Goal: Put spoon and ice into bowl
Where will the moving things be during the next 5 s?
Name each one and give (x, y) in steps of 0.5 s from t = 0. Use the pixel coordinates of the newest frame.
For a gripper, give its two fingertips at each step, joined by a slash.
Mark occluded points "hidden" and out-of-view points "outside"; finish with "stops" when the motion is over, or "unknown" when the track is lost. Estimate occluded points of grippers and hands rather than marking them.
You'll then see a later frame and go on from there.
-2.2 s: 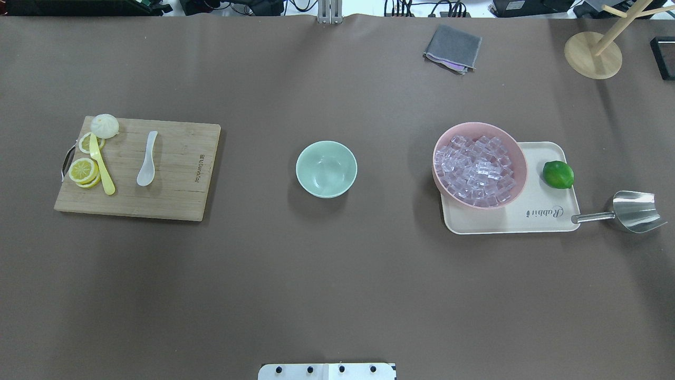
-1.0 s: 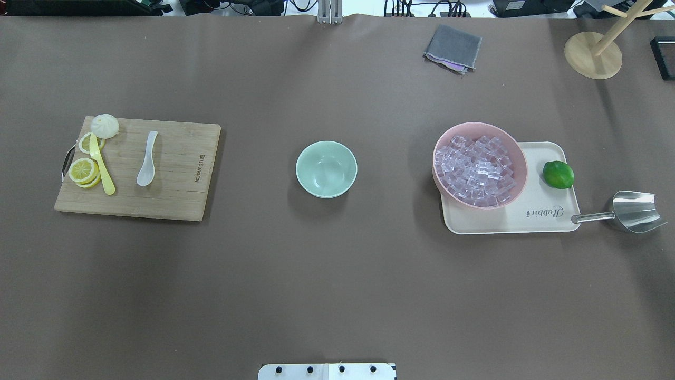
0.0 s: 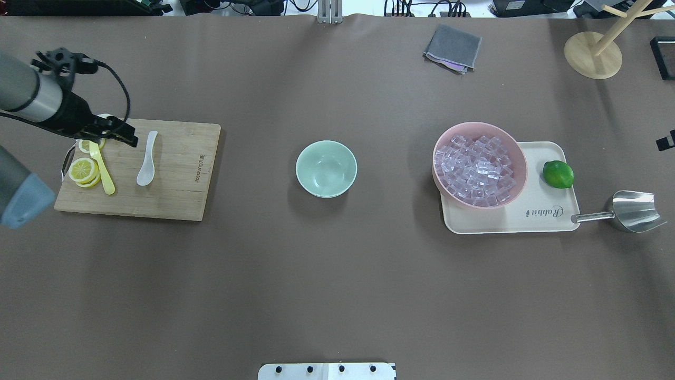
white ceramic spoon: (148, 160) (148, 160) (148, 160) (147, 161) (165, 152) (213, 142) (282, 140) (321, 145) (327, 153) (327, 164) (327, 164)
robot's left gripper: (107, 142)/(141, 146) (130, 154)/(159, 157) (136, 154)/(160, 157) (142, 154)/(160, 156) (154, 150)/(161, 151) (227, 125)/(234, 125) (294, 130)/(301, 130) (322, 132)/(329, 132) (320, 131)/(341, 131) (309, 113)/(347, 111) (299, 110)/(338, 109)
robot's right gripper: (656, 144)/outside (606, 125)/(642, 124) (574, 125)/(611, 124) (562, 128)/(600, 128) (560, 128)/(597, 127) (532, 121)/(570, 122) (495, 136)/(533, 137) (485, 144)/(523, 146) (479, 152)/(515, 156) (472, 161)/(503, 164) (475, 164)/(492, 166)

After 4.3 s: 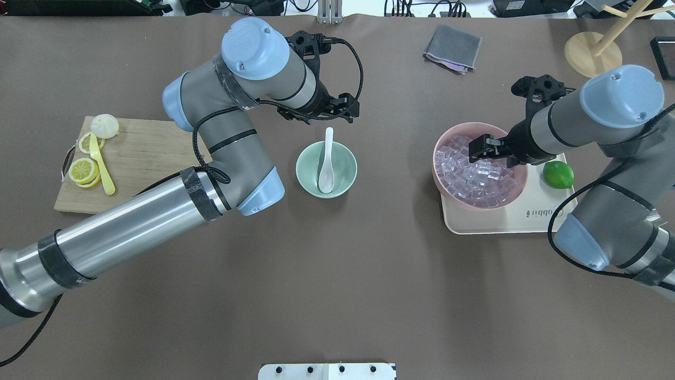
clear ice cube: (482, 166) (482, 166) (482, 166) (472, 167) (422, 174) (372, 181) (329, 187) stops
robot's left gripper: (311, 118)/(349, 117) (301, 110)/(340, 108) (298, 111)/(337, 109) (264, 93)/(302, 90) (137, 72)/(172, 75) (95, 70)/(129, 74) (89, 72)/(123, 76) (39, 72)/(73, 79) outside outside outside
robot's right gripper: (473, 158)/(506, 163) (471, 163)/(498, 166) (479, 164)/(490, 165) (463, 151)/(474, 152) (384, 155)/(396, 157) (331, 162)/(342, 165) (324, 150)/(356, 158) (430, 110)/(471, 117) (567, 98)/(610, 95) (668, 101)/outside outside

